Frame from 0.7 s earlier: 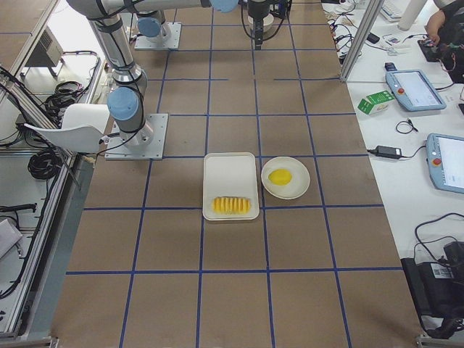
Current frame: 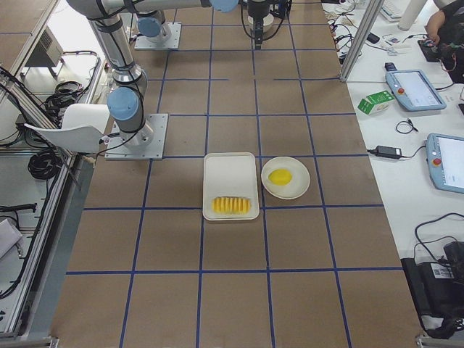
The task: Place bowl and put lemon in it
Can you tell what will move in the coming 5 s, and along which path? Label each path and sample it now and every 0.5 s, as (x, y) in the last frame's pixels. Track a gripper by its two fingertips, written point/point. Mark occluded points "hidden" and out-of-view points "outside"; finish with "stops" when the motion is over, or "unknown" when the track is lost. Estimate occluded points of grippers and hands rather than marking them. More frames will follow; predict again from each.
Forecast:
white bowl: (260, 22) (260, 22) (260, 22) (260, 22) (260, 22) (260, 24) (261, 27) (262, 29) (263, 36) (261, 51) (260, 66)
yellow lemon: (280, 177) (280, 177) (280, 177) (280, 177) (280, 177) (280, 176) (280, 167) (280, 159) (277, 144) (268, 121) (258, 97)
near robot gripper: (258, 49)/(258, 44) (269, 91)/(269, 84) (281, 133)/(280, 125) (287, 161)/(286, 152) (289, 179)/(288, 169) (286, 188)/(285, 177) (285, 177)/(284, 167) (284, 167)/(283, 157) (280, 152)/(278, 142) (269, 129)/(269, 119) (259, 105)/(259, 96)
far robot gripper: outside outside (258, 14)/(258, 10) (258, 15)/(258, 12) (259, 18)/(259, 15) (259, 19)/(259, 17) (260, 21)/(260, 19) (262, 24)/(262, 21) (262, 25)/(262, 22) outside outside

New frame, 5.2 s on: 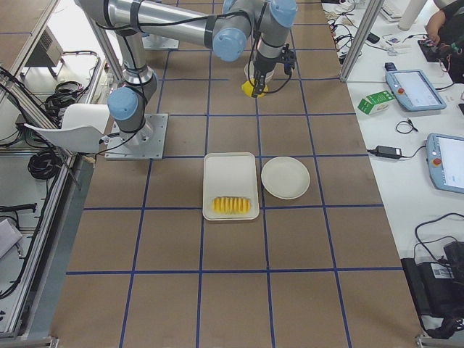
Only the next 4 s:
yellow lemon: (254, 88) (257, 63) (258, 53) (259, 65) (259, 68) (259, 71) stops
near robot gripper: (255, 96)/(255, 87) (257, 70)/(257, 62) (259, 58)/(259, 51) (260, 68)/(260, 62) (260, 66)/(260, 59) (260, 64)/(260, 57) (258, 60)/(258, 53) (250, 52)/(250, 46) (246, 46)/(246, 41)

